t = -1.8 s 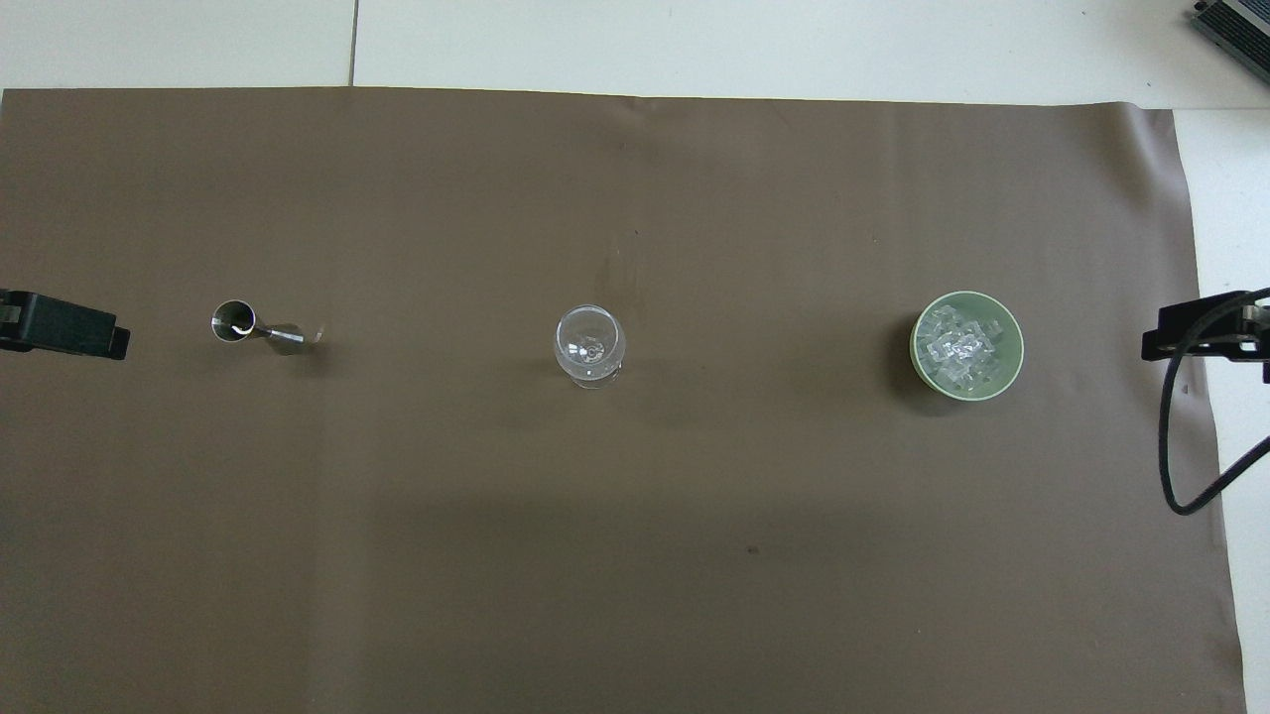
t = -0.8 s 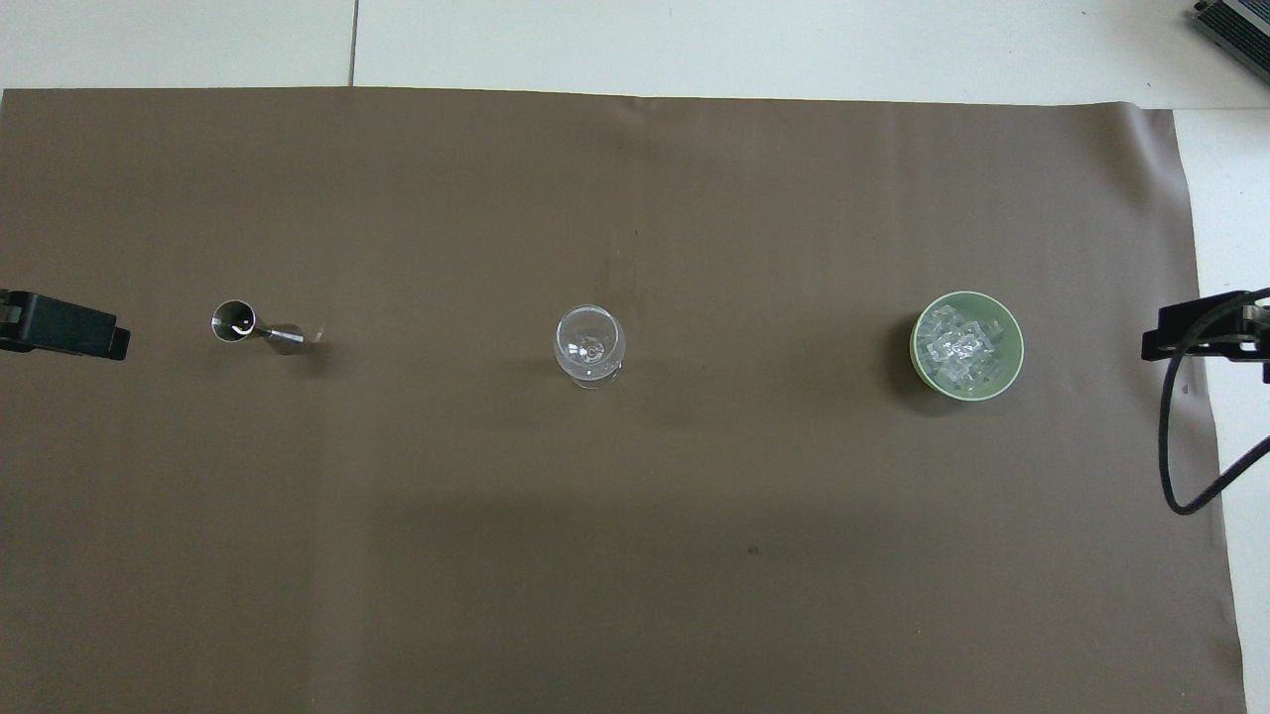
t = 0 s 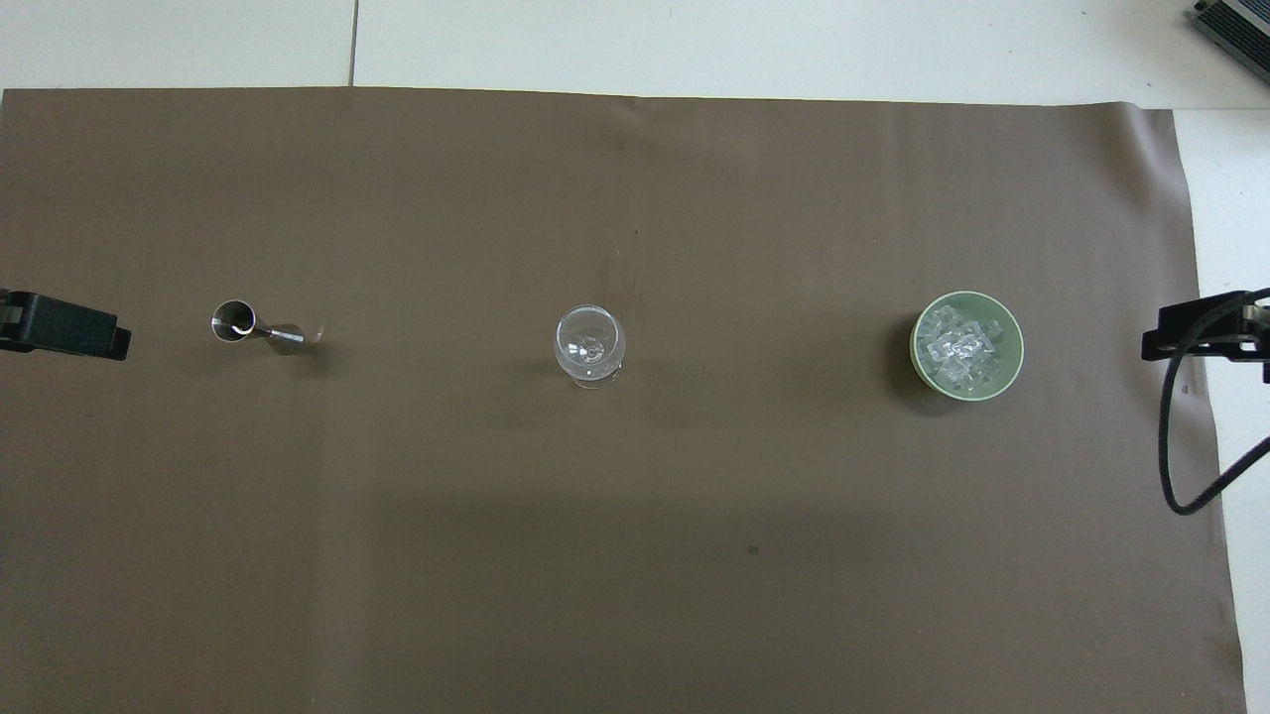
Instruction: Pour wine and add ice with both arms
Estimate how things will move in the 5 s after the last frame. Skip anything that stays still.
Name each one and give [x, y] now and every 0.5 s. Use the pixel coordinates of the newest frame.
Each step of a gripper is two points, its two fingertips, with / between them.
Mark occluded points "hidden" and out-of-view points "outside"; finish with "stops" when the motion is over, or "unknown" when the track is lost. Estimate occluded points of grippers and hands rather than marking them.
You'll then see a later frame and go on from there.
robot's left gripper: [116, 343]/outside [116, 326]/outside [111, 307]/outside [116, 314]/outside [123, 319]/[6, 307] [130, 320]/[13, 306] [130, 320]/[13, 306] [123, 313]/[6, 301] [121, 311]/[3, 299] [142, 295]/[30, 285] [161, 286]/[54, 276]

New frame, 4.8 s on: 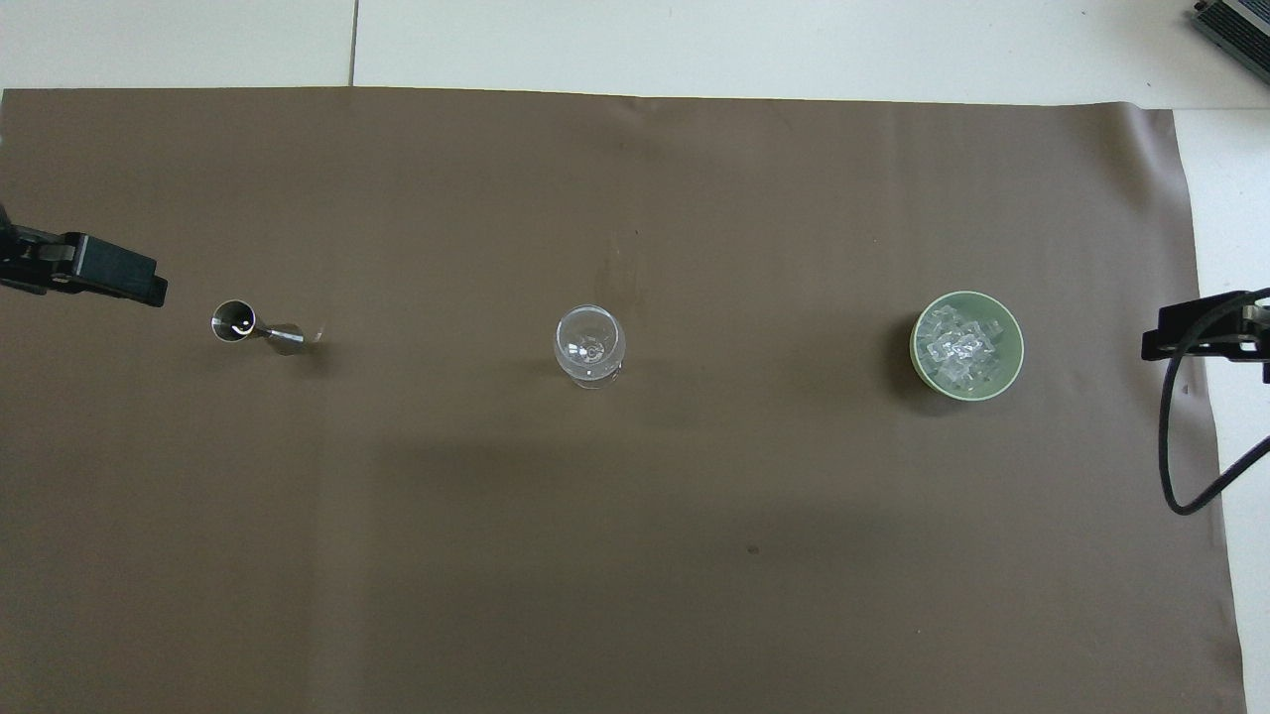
robot's left gripper: [154, 292]/[45, 281] [167, 272]/[60, 263] [192, 260]/[93, 268] [190, 241]/[108, 283] [175, 216]/[124, 292] [154, 214]/[132, 299] [138, 214]/[133, 297] [140, 219]/[140, 300] [151, 271]/[157, 342] [203, 314]/[212, 383] [216, 317]/[234, 384]

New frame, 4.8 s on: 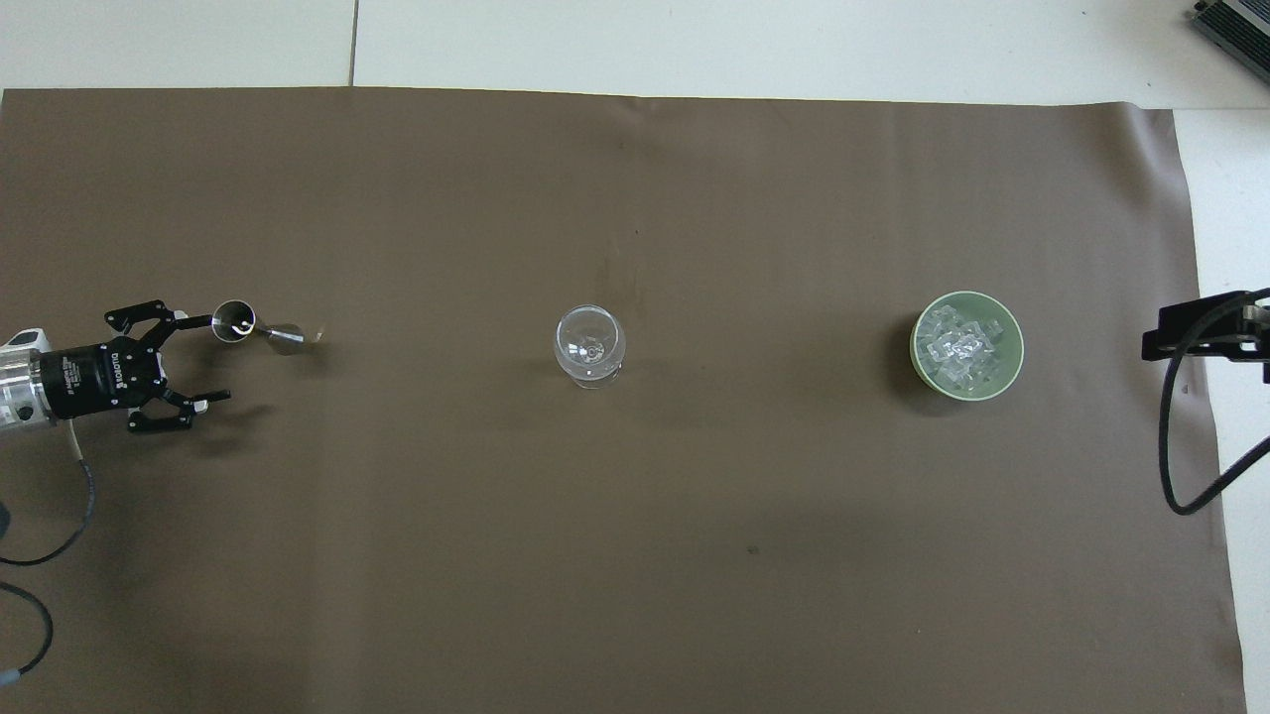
robot's left gripper: [212, 321]/[227, 389] [223, 309]/[243, 375] [238, 302]/[261, 367] [249, 304]/[275, 367] [247, 299]/[276, 362] [251, 301]/[280, 364] [260, 308]/[281, 352] [258, 319]/[267, 335] stops

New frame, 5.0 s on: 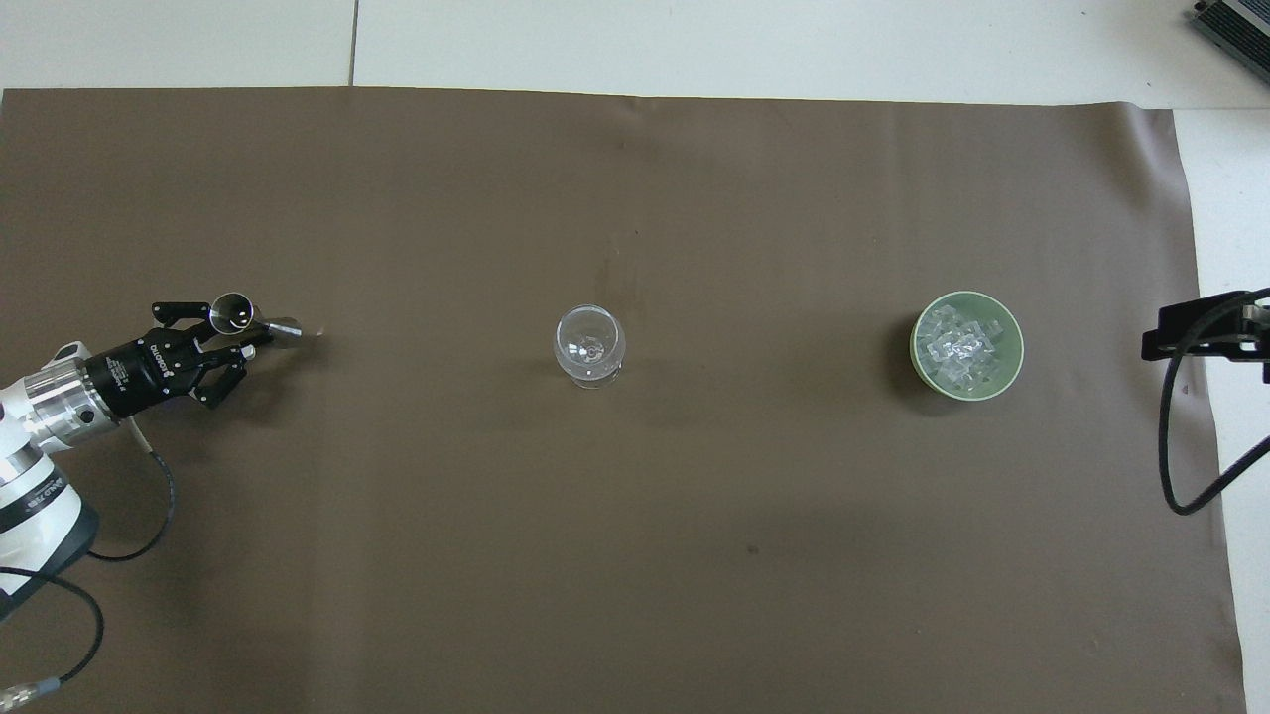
steel jigger: [256, 321] [256, 319] [255, 316] [247, 310] [240, 296] [251, 262] [316, 238] [380, 235] [463, 251] [522, 275] [546, 285]
robot's left gripper: [257, 310]/[269, 332] [257, 307]/[269, 328] [260, 310]/[267, 323] [253, 307]/[260, 319] [240, 291]/[248, 304] [260, 251]/[267, 267] [316, 233]/[324, 249] [381, 228]/[390, 246] [456, 244]/[464, 262] [511, 264]/[518, 283] [530, 266]/[534, 285]

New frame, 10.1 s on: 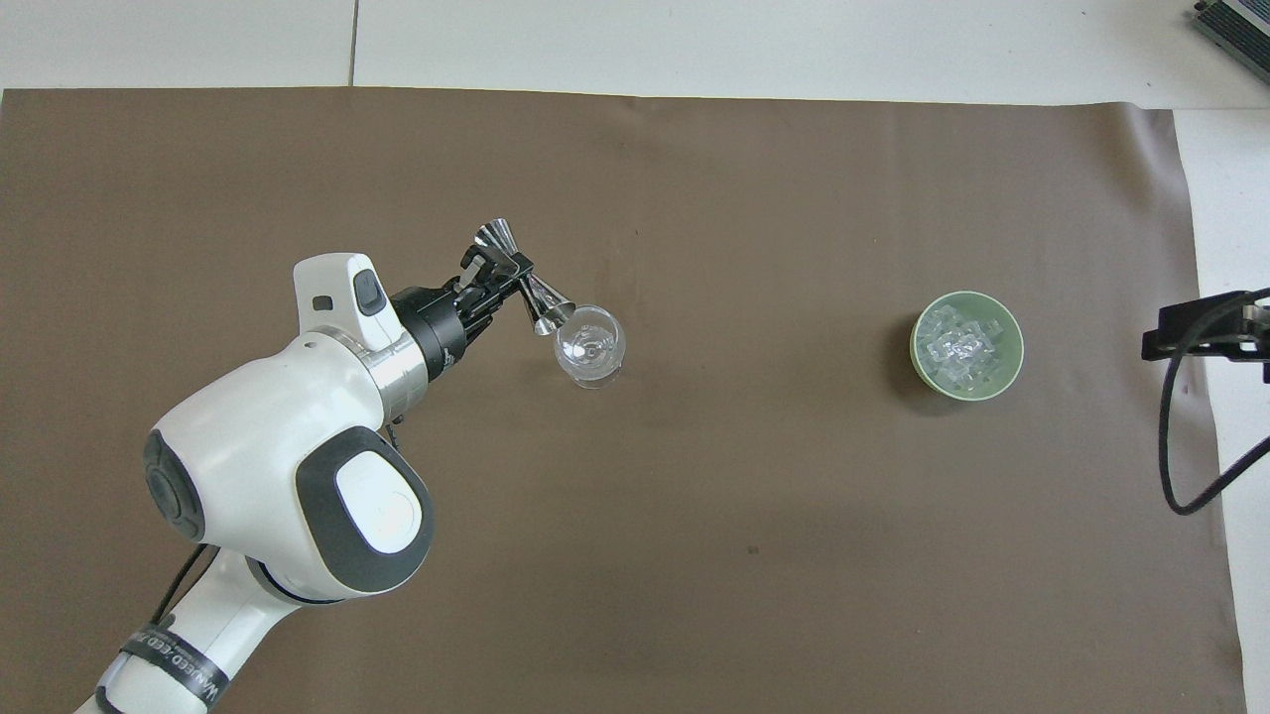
steel jigger: [526, 276] [481, 275] [384, 274] [314, 250] [243, 236] [190, 237] [161, 277] [180, 301] [196, 319] stops
robot's left gripper: [525, 259]/[518, 272] [474, 253]/[470, 269] [371, 249]/[371, 267] [311, 235]/[313, 254] [245, 232]/[251, 250] [197, 234]/[204, 250] [167, 275]/[173, 288] [184, 297]/[189, 310] [204, 314]/[209, 328] stops
robot's right gripper: outside/[1156, 344] outside/[1156, 344] outside/[1156, 344] outside/[1156, 344] outside/[1156, 344] [1261, 354]/[1147, 335] [1176, 331]/[1076, 331] [1079, 310]/[997, 326] [1030, 311]/[959, 334] [1004, 325]/[938, 348] [990, 334]/[934, 354]

